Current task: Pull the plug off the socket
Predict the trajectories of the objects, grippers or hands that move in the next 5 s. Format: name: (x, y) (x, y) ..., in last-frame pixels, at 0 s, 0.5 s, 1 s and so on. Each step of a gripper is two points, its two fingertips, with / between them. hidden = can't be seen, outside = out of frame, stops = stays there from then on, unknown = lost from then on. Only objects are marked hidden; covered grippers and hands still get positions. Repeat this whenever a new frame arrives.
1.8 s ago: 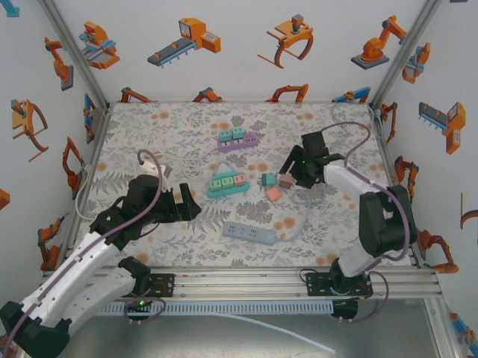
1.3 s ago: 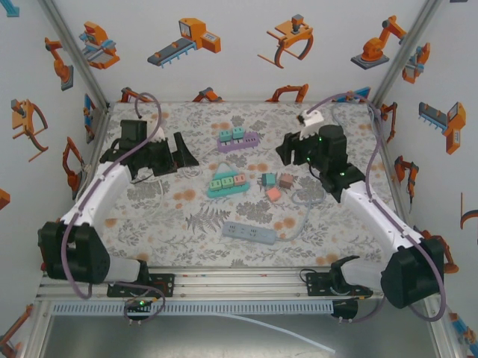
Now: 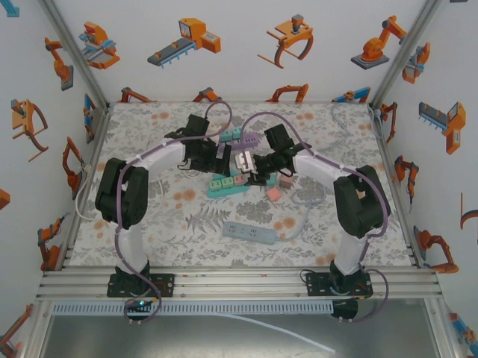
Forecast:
pink cube plug: (240, 180) (240, 180) (239, 180) (238, 179) (238, 179) (237, 178) (236, 179) (241, 174) (261, 153) (278, 146) (282, 160)
robot's left gripper: (212, 160)/(231, 164) (212, 164)/(228, 168) (212, 165)/(228, 169) (214, 164)/(227, 168) (214, 163)/(227, 167) (213, 163)/(227, 166) (212, 162)/(227, 166) (212, 161)/(227, 165) (216, 167)/(230, 167) (213, 155)/(231, 153) (234, 148)/(246, 155)
robot's right gripper: (238, 183)/(236, 171) (233, 186)/(231, 176) (232, 185)/(230, 178) (230, 182)/(229, 175) (229, 183)/(228, 176) (229, 184)/(227, 177) (228, 181)/(227, 173) (226, 185)/(224, 177) (263, 136)/(269, 134) (282, 133)/(287, 137) (285, 149)/(290, 154)

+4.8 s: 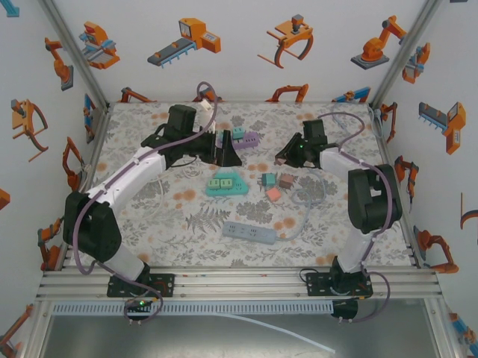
robot's left gripper: (227, 146)/(241, 150) (234, 148)/(246, 157) (221, 149)/(238, 158) (208, 152)/(227, 155) (202, 155)/(221, 155) (202, 157)/(221, 156) (207, 166)/(224, 168) (210, 169)/(223, 170) (211, 169)/(223, 171) stops
robot's right gripper: (284, 147)/(289, 152) (285, 153)/(290, 158) (292, 151)/(300, 159) (268, 134)/(279, 130) (227, 178)/(228, 163) (222, 191)/(221, 178) (219, 186)/(219, 179) (219, 186)/(219, 179) (219, 187)/(219, 180) (220, 191)/(219, 183) (222, 191)/(221, 183)

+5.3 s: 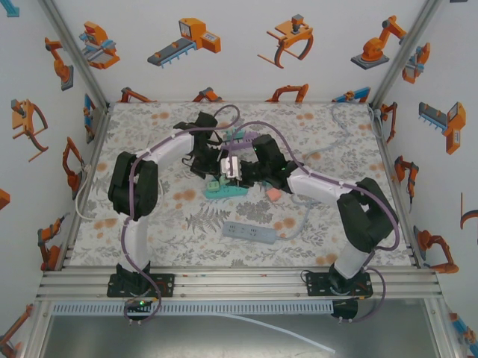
green cube plug: (225, 180) (242, 166) (260, 152) (270, 149) (269, 159) (270, 162) (273, 163) hidden hidden (273, 163) (273, 163)
robot's left gripper: (210, 168)/(223, 171) (210, 167)/(223, 170) (218, 149)/(231, 153) (230, 145)/(241, 156) (231, 144)/(241, 159) (227, 142)/(240, 157) (215, 138)/(233, 151) (198, 134)/(219, 141) (193, 140)/(214, 142) (203, 155)/(220, 155) (207, 164)/(224, 167)
robot's right gripper: (220, 182)/(220, 174) (224, 174)/(225, 166) (265, 128)/(271, 127) (275, 137)/(280, 140) (271, 148)/(276, 151) (273, 150)/(281, 155) (273, 131)/(284, 133) (231, 149)/(240, 138) (216, 180)/(219, 165) (207, 190)/(207, 176) (206, 190)/(207, 182)

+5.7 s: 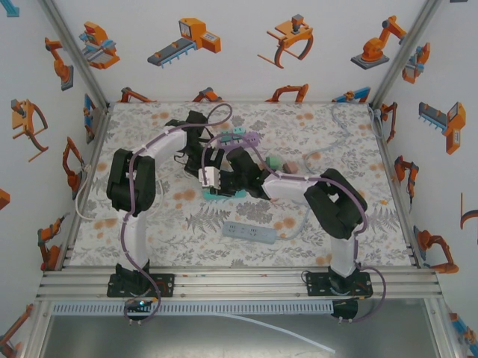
green cube plug: (212, 187) (213, 187) (213, 187) (218, 180) (241, 145) (274, 135) (285, 141) (287, 151) (291, 154) stops
robot's left gripper: (206, 168)/(221, 171) (207, 171)/(221, 174) (207, 171)/(221, 175) (207, 171)/(221, 174) (207, 159)/(224, 164) (218, 146)/(231, 157) (224, 143)/(234, 162) (220, 140)/(233, 159) (214, 136)/(231, 152) (193, 125)/(214, 120) (203, 132)/(213, 126)
robot's right gripper: (204, 191)/(204, 183) (205, 194)/(205, 186) (202, 188)/(202, 180) (205, 182)/(206, 173) (233, 141)/(239, 134) (284, 122)/(289, 125) (291, 132)/(296, 136) (290, 140)/(296, 145) (299, 137)/(309, 144) (278, 99)/(288, 103) (262, 121)/(269, 125)

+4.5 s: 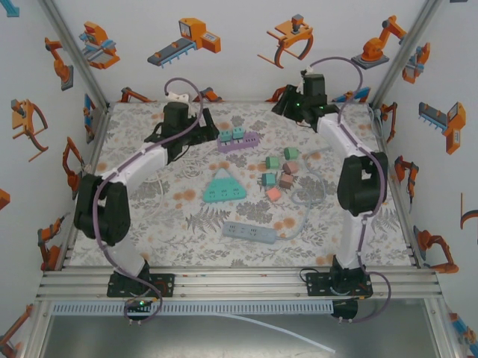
purple power strip: (238, 142) (238, 142) (234, 142) (225, 155) (222, 166) stops
teal cube plug: (238, 133) (238, 133) (234, 133) (225, 145) (222, 158) (222, 158) (222, 158) (222, 158) (222, 157) (222, 155) (220, 152)
teal cube plug: (225, 136) (225, 136) (221, 136) (212, 148) (208, 161) stops
robot's left gripper: (193, 125)/(214, 121) (202, 132)/(213, 126) (202, 141)/(212, 135) (193, 153)/(204, 148) (185, 163)/(198, 157) (184, 153)/(197, 147) (185, 159)/(199, 154) (188, 165)/(202, 161) stops
robot's right gripper: (279, 99)/(289, 103) (262, 121)/(269, 125) (250, 127)/(256, 130) (241, 140)/(248, 142) (239, 150)/(248, 151) (232, 126)/(239, 117) (217, 158)/(216, 145) (213, 162)/(212, 153) (213, 161)/(212, 154) (210, 159)/(210, 151) (211, 151)/(212, 144)

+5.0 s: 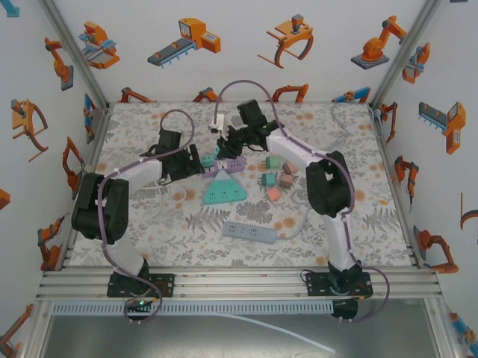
teal cube plug: (220, 152) (247, 119) (268, 128) (270, 146) (272, 148) (274, 149) (274, 149) hidden hidden hidden hidden
robot's left gripper: (186, 165)/(200, 161) (188, 148)/(203, 147) (203, 159)/(220, 170) (200, 162)/(217, 174) (199, 161)/(217, 174) (193, 161)/(214, 172) (173, 166)/(197, 168) (163, 167)/(186, 160) (168, 168)/(186, 160) (179, 164)/(196, 157) (184, 164)/(198, 158)
robot's right gripper: (211, 150)/(212, 144) (248, 106)/(254, 105) (276, 117)/(280, 122) (275, 133)/(280, 138) (276, 136)/(283, 142) (282, 127)/(291, 133) (240, 111)/(250, 107) (209, 147)/(210, 131) (202, 166)/(201, 152) (202, 164)/(201, 157) (202, 164)/(202, 157)

